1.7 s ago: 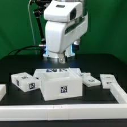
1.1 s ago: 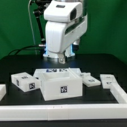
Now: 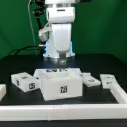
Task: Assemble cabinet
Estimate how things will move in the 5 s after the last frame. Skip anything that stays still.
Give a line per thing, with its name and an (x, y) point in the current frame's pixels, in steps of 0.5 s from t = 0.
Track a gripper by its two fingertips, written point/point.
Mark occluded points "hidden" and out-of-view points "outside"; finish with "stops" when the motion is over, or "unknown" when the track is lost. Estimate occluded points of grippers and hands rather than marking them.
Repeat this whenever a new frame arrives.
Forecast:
white cabinet body: (61, 84) (61, 84) (61, 84) (61, 84) (61, 84) (61, 84) (61, 84) (60, 86) (62, 89) (73, 92) (86, 93)
gripper: (63, 63)/(62, 56) (65, 67)/(58, 60) (64, 68)/(58, 60) (62, 73)/(56, 64) (62, 79)/(57, 69) (61, 81)/(57, 73) (59, 77)/(59, 76) (59, 77)/(59, 76) (63, 80)/(63, 80) (78, 85)/(77, 84) (87, 86)/(87, 85)

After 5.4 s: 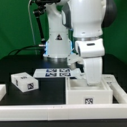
white cabinet body: (89, 93) (97, 94) (99, 94) (98, 94) stops
white cabinet door with handle: (108, 81) (108, 81) (108, 81) (108, 81) (108, 81) (108, 81) (108, 81) (108, 81) (108, 81) (109, 81) (106, 73)
gripper: (90, 86)/(89, 85) (98, 87)/(98, 87) (99, 87)/(99, 87) (96, 87)/(94, 80) (97, 72)/(95, 64) (106, 70)/(105, 63) (105, 73)/(105, 66) (109, 80)/(108, 72) (109, 81)/(108, 75) (108, 79)/(108, 78) (107, 75)/(107, 74)

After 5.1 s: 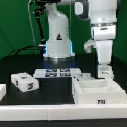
white cabinet door with handle: (105, 71) (101, 71) (96, 71) (96, 72) (96, 72) (99, 72) (100, 72) (100, 74) (102, 76) (103, 80) (103, 82)
gripper: (106, 71)/(106, 71) (96, 66)/(96, 66) (96, 68)/(95, 68) (95, 69)/(95, 68) (95, 70)/(95, 69) (98, 69)/(98, 68) (99, 69)/(99, 68) (99, 71)/(99, 71) (101, 72)/(100, 72) (101, 77)/(101, 76) (102, 82)/(102, 81)

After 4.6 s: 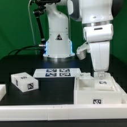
white cabinet door with handle: (103, 81) (103, 82) (103, 84) stops
gripper: (102, 78)/(102, 77) (102, 82)/(102, 82) (102, 82)/(102, 81) (100, 74)/(100, 69) (101, 64)/(99, 59) (102, 65)/(95, 61) (106, 66)/(93, 62) (104, 67)/(90, 63) (98, 70)/(85, 65) (95, 74)/(83, 68) (92, 79)/(82, 72)

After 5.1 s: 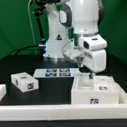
white cabinet door with handle: (89, 79) (89, 80) (87, 76) (85, 72) (83, 69) (82, 69) (81, 69) (82, 68) (83, 70) (84, 70) (85, 71)
gripper: (92, 79)/(82, 72) (89, 78)/(85, 75) (87, 77)/(86, 76) (87, 69)/(86, 69) (83, 67)/(83, 66) (82, 65)/(82, 65) (82, 66)/(82, 65) (83, 65)/(83, 64) (84, 66)/(84, 66) (87, 67)/(87, 66) (87, 67)/(87, 67)

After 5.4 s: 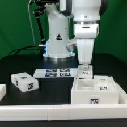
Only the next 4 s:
white cabinet body: (95, 93) (95, 93) (96, 94) (96, 94) (98, 94) (99, 94) stops
white cabinet door with handle: (103, 84) (103, 85) (104, 85) (104, 85) (105, 85) (106, 85) stops
gripper: (86, 69)/(86, 68) (86, 70)/(87, 69) (86, 70)/(86, 69) (85, 70)/(85, 69) (85, 70)/(85, 69) (85, 70)/(85, 70) (84, 70)/(84, 70) (84, 70)/(84, 70) (85, 70)/(85, 70)

